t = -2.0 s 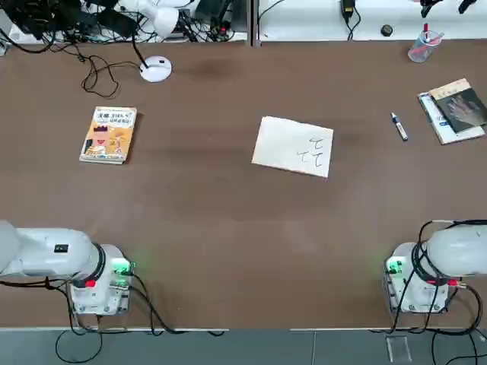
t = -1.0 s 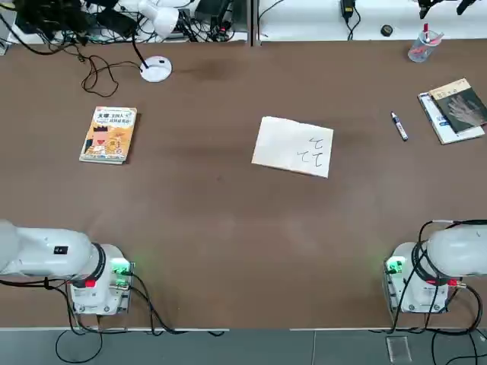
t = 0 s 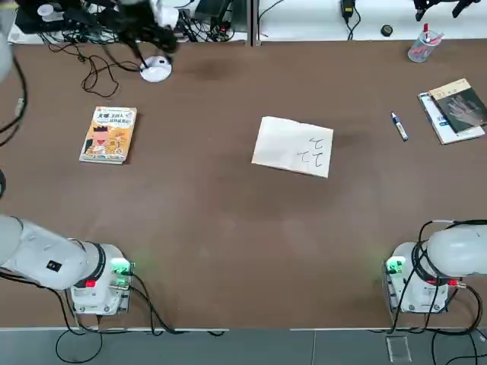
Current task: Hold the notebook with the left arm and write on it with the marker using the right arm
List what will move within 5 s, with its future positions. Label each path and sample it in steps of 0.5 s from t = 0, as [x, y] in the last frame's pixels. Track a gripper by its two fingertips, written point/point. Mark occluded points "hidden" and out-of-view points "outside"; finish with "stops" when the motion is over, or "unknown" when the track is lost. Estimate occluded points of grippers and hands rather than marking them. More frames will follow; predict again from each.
left gripper: [140, 60]/[170, 61] [180, 80]/[212, 82] [217, 101]/[250, 102] [241, 121]/[273, 122] [249, 127]/[279, 128] [256, 134]/[285, 135] [260, 137]/[287, 138] [260, 137]/[287, 138] [250, 128]/[275, 129] [247, 128]/[272, 129] [248, 129]/[272, 130]
right gripper: [418, 20]/[454, 17] [418, 20]/[454, 17] [418, 21]/[454, 17] [418, 20]/[454, 18] [417, 20]/[454, 19] [415, 21]/[453, 20] [416, 23]/[454, 22] [417, 25]/[454, 23] [413, 26]/[449, 25] stops

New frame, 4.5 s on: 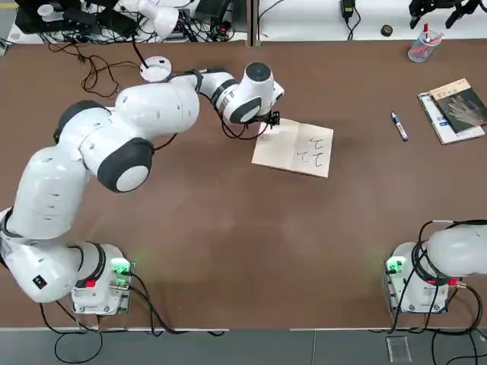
left gripper: [247, 128]/[272, 129] [248, 129]/[272, 130] [248, 131]/[272, 132] [251, 132]/[271, 133] [260, 134]/[269, 134] [265, 135]/[269, 136] stops
right gripper: [412, 28]/[447, 27] [411, 29]/[447, 28] [410, 29]/[446, 29] [410, 30]/[445, 29] [410, 31]/[445, 31] [409, 32]/[444, 32] [412, 37]/[446, 35] [417, 44]/[448, 39] [421, 51]/[450, 44] [421, 61]/[445, 51] [420, 71]/[438, 58]

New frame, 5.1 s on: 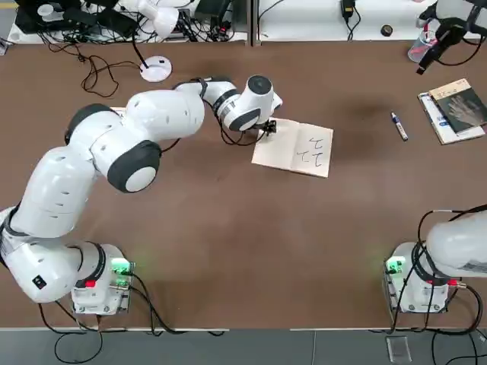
right gripper: [419, 73]/[437, 59] [411, 89]/[427, 75] [402, 106]/[417, 92] [394, 119]/[407, 108] [395, 122]/[406, 115] [397, 124]/[405, 118] [396, 125]/[404, 120] [393, 125]/[403, 120] stops

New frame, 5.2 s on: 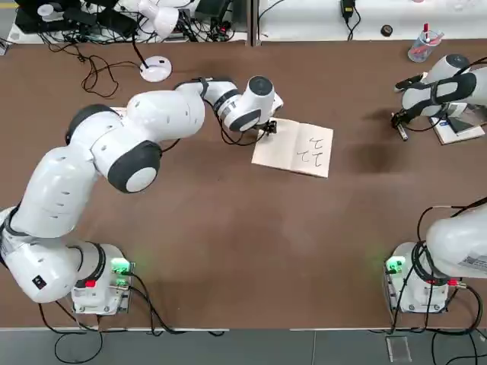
blue and white marker: [399, 127] [402, 126] [403, 125] [398, 127] [382, 119] [360, 106] [339, 95] [333, 103] [329, 112] [321, 120] [313, 131]
right gripper: [393, 125]/[399, 123] [396, 124]/[401, 122] [397, 123]/[403, 122] [393, 125]/[399, 123] [378, 116]/[384, 115] [357, 104]/[362, 105] [336, 93]/[339, 97] [330, 100]/[333, 106] [325, 109]/[327, 115] [317, 117]/[319, 123] [310, 129]/[311, 134]

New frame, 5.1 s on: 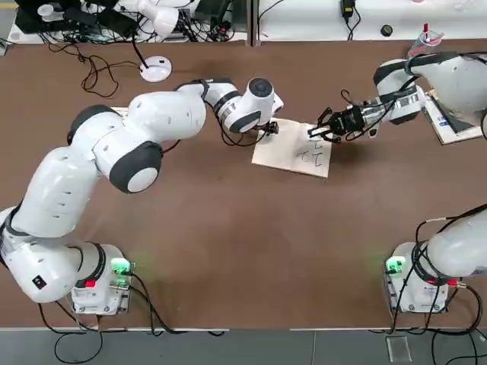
blue and white marker: [312, 134] [313, 148] [312, 157] [312, 160] [313, 160] [313, 161] [314, 161] [314, 162] [313, 163] stops
right gripper: [308, 132]/[310, 137] [309, 144]/[311, 151] [308, 154]/[310, 160] [307, 157]/[310, 163] [308, 157]/[310, 163] [309, 158]/[311, 164] [310, 159]/[311, 164] [310, 160]/[311, 165] [309, 161]/[311, 166] stops

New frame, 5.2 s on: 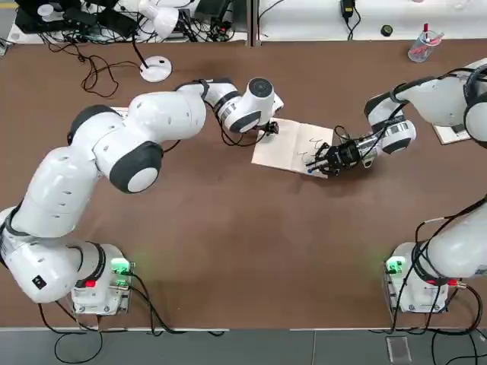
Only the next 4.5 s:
right gripper: [306, 164]/[308, 170] [305, 164]/[307, 169] [303, 163]/[306, 169] [303, 161]/[305, 166] [303, 157]/[305, 162] [306, 155]/[309, 161] [309, 154]/[311, 160] [310, 154]/[312, 160] [307, 154]/[310, 160] [304, 154]/[306, 160]

